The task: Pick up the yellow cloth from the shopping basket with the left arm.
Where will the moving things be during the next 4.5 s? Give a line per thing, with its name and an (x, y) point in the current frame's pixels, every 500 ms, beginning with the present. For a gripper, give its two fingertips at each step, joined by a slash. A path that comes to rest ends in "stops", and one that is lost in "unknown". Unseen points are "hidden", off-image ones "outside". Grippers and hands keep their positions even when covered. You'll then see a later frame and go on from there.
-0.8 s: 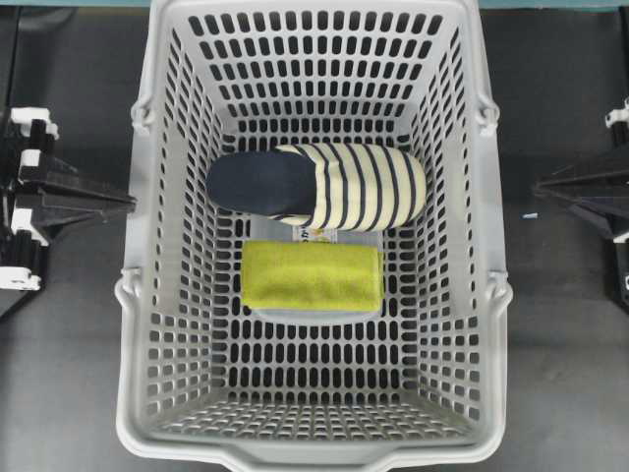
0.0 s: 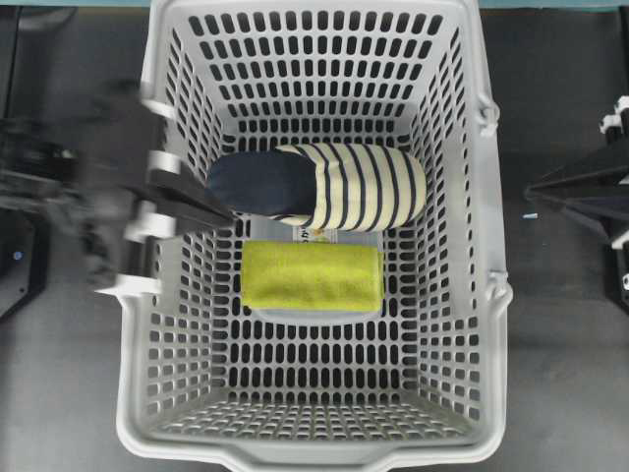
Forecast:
yellow cloth: (312, 276) (312, 276) (312, 276) (311, 270) (311, 263) (308, 261) (306, 260) (305, 259) (306, 259) (310, 261)
left gripper: (233, 215)/(232, 222) (301, 215)/(293, 280) (294, 238)/(288, 305) (292, 238)/(287, 278) (290, 236)/(287, 250) stops
right gripper: (526, 188)/(526, 195) (521, 159)/(529, 222) (520, 158)/(528, 223) (520, 158)/(528, 223) (520, 158)/(528, 223) (518, 160)/(526, 224) (516, 162)/(523, 225) (515, 163)/(523, 225) (517, 163)/(526, 226) (521, 164)/(531, 227)

